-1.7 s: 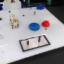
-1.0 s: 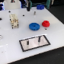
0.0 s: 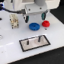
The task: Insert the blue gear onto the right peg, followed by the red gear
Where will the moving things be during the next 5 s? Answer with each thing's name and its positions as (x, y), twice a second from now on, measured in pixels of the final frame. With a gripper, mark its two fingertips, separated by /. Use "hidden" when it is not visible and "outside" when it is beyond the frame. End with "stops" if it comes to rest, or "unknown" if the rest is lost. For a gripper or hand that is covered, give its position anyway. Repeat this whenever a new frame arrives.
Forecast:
blue gear: (34, 27) (34, 27) (35, 27) (35, 26) (36, 25) (39, 24) (43, 26) (43, 30) (44, 35) (42, 36) (42, 35)
gripper: (18, 26)/(35, 23) (19, 32)/(35, 29) (19, 33)/(35, 30) (22, 33)/(32, 31) (22, 30)/(33, 28) (24, 29)/(36, 27) (26, 31)/(39, 28) (27, 38)/(41, 34) (26, 43)/(40, 40) (25, 44)/(39, 41) (25, 42)/(39, 39)

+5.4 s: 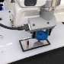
blue gear: (42, 35) (42, 35) (42, 34) (41, 35) (41, 35) (41, 35) (42, 34) (41, 35) (41, 36) (40, 37) (40, 39)
gripper: (24, 43)/(38, 40) (24, 44)/(38, 41) (24, 42)/(38, 39) (24, 44)/(38, 41) (24, 43)/(38, 40) (24, 44)/(38, 41) (24, 42)/(38, 39) (23, 43)/(38, 40) (23, 44)/(37, 41) (23, 44)/(37, 41) (23, 47)/(37, 44)

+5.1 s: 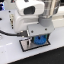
red gear: hidden hidden hidden hidden (46, 24) (46, 24) (46, 24) (46, 24) (46, 24) (48, 23) (51, 20)
gripper: (23, 48)/(37, 45) (23, 49)/(37, 46) (22, 45)/(41, 41) (22, 36)/(42, 31) (28, 29)/(45, 25) (34, 25)/(50, 22) (36, 27)/(51, 24) (35, 30)/(49, 27) (35, 30)/(49, 27) (38, 30)/(47, 28) (41, 25)/(48, 24)

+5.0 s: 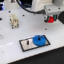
red gear: (51, 20) (50, 19) (48, 19) (45, 23) (45, 31) (43, 36) (43, 36) (43, 36) (43, 35) (43, 35) (43, 36)
gripper: (41, 25)/(48, 24) (39, 23)/(47, 21) (33, 24)/(43, 22) (29, 30)/(40, 28) (29, 40)/(40, 38) (27, 45)/(37, 43) (27, 46)/(37, 43) (27, 46)/(37, 43) (28, 44)/(38, 42) (27, 44)/(38, 42) (27, 45)/(37, 43)

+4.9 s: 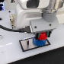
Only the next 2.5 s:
red gear: (43, 36) (43, 36) (43, 33) (42, 35) (41, 37) (41, 39)
gripper: (27, 45)/(37, 43) (27, 44)/(37, 42) (27, 42)/(38, 40) (26, 44)/(36, 42) (26, 46)/(36, 44) (26, 48)/(36, 46)

